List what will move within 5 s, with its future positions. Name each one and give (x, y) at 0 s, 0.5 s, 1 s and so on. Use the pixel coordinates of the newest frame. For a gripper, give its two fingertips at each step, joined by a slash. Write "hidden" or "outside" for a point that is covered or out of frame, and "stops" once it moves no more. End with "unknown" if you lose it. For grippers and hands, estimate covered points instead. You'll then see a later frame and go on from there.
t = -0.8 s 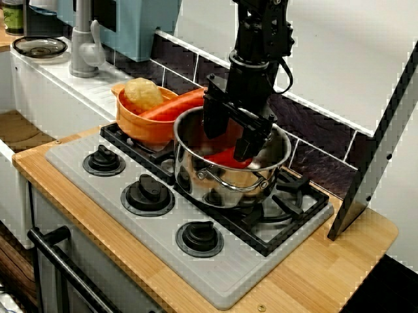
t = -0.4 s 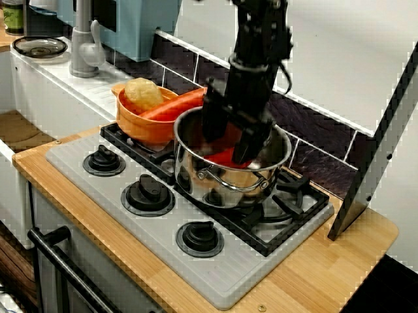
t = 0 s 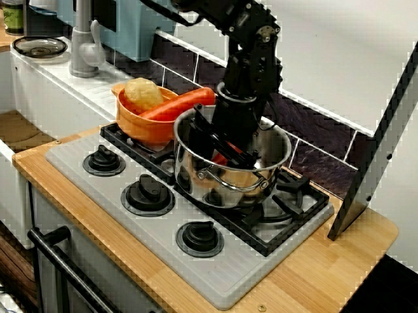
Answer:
red chili pepper: (229, 158) (226, 152) (223, 145) (222, 127) (222, 101) (222, 75) (205, 65) (183, 59) (162, 53) (122, 44) (100, 42)
stainless steel pot: (231, 156) (231, 153) (232, 149) stops
black robot gripper: (200, 160)/(231, 185) (202, 154)/(228, 174) (204, 147)/(225, 164) (205, 129)/(224, 143) (205, 103)/(225, 116) (206, 76)/(226, 89) (190, 66)/(210, 78) (170, 60)/(190, 71) (151, 54)/(170, 64) (112, 43)/(132, 52) (91, 42)/(111, 52)

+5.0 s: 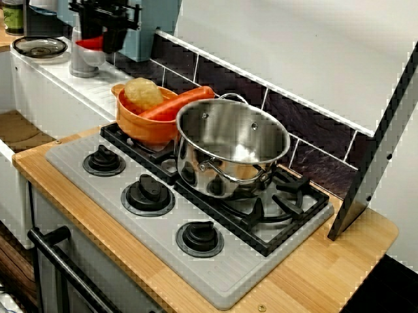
red chili pepper: (100, 42) (100, 60) (99, 77) (99, 91) hidden hidden hidden hidden hidden hidden hidden
black robot gripper: (91, 42)/(111, 52) (87, 46)/(109, 56) (82, 50)/(106, 59) (77, 51)/(107, 61) (85, 56)/(118, 67) (97, 61)/(129, 73) (111, 55)/(143, 64) (125, 59)/(157, 68) (136, 68)/(165, 78) (141, 74)/(166, 85) (141, 76)/(165, 86)

